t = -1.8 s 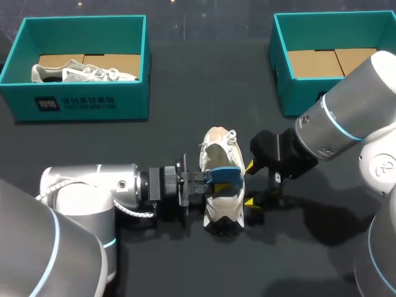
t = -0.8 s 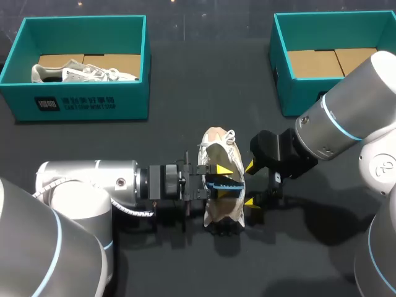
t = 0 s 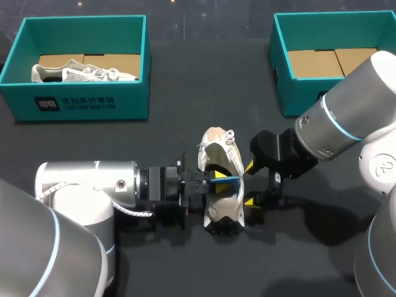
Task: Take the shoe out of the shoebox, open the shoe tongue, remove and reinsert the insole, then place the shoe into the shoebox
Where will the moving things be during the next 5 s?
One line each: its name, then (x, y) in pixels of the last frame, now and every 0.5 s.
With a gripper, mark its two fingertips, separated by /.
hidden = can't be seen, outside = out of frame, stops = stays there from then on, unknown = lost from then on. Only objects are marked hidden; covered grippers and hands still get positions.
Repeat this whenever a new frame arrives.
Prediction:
black and blue insole: (224, 179) (224, 175) (224, 174) stops

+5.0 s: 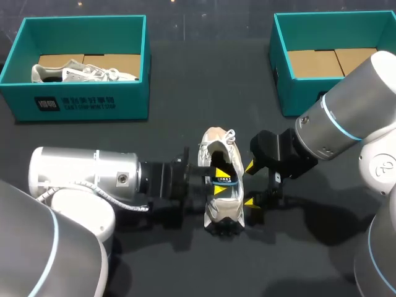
robot's left gripper: (228, 179)/(228, 187) (228, 178)/(228, 180) (231, 177)/(230, 184) (228, 181)/(226, 193) (223, 183)/(220, 196) (209, 185)/(204, 198) (186, 185)/(178, 199) (164, 171)/(153, 184) (145, 153)/(144, 153) (152, 153)/(152, 153) (182, 149)/(182, 149)
robot's right gripper: (248, 206)/(248, 177) (248, 206)/(248, 177) (248, 206)/(248, 177) (248, 206)/(248, 177) (257, 203)/(258, 174) (285, 201)/(287, 173) (305, 201)/(304, 173) (305, 201)/(305, 173) (305, 201)/(305, 173) (305, 201)/(305, 173) (309, 199)/(309, 171)

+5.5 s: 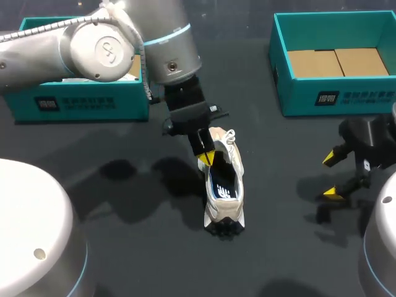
robot's left gripper: (209, 164)/(209, 164) (216, 176)/(216, 176) (216, 176)/(215, 176) (216, 189)/(216, 189) (213, 199)/(213, 199) (221, 200)/(221, 200) (209, 196)/(209, 196) (223, 202)/(223, 202) (220, 201)/(220, 201) (225, 200)/(225, 200) (221, 202)/(221, 202)

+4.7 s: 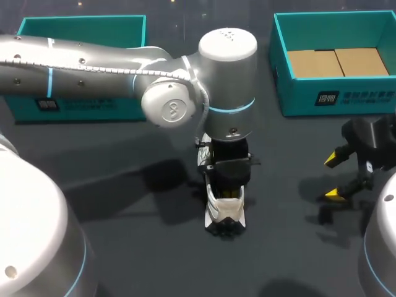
robot's left gripper: (229, 196)/(229, 196) (217, 207)/(217, 207) (228, 203)/(228, 203) (228, 191)/(228, 191) (223, 182)/(223, 182) (231, 180)/(218, 182) (241, 176)/(210, 181) (244, 172)/(210, 177) (241, 168)/(212, 172) (238, 163)/(209, 167) (231, 147)/(212, 151)

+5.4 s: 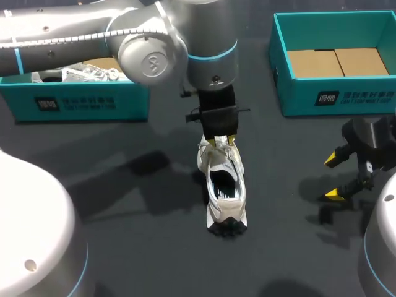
robot's left gripper: (227, 142)/(215, 144) (224, 163)/(213, 164) (230, 171)/(220, 173) (227, 180)/(217, 182) (227, 173)/(203, 180) (231, 168)/(197, 182) (227, 171)/(206, 198) (223, 180)/(212, 211) (230, 191)/(226, 223) (231, 203)/(231, 232) (230, 207)/(231, 232)

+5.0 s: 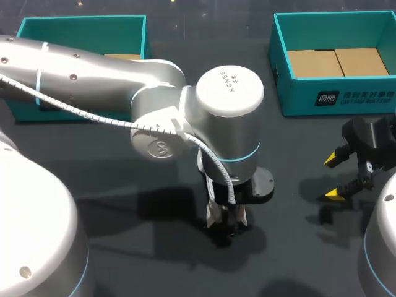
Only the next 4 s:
white and beige sneaker: (224, 180) (224, 180) (224, 180) (224, 180) (223, 178) (225, 167) (218, 135) (192, 82) (166, 57)
robot's left gripper: (230, 207)/(231, 232) (228, 210)/(231, 234) (228, 213)/(231, 234) (228, 214)/(230, 233) (226, 220)/(226, 227) (229, 216)/(229, 222) (217, 179)/(216, 184) (181, 120)/(179, 124) (156, 87)/(154, 90)

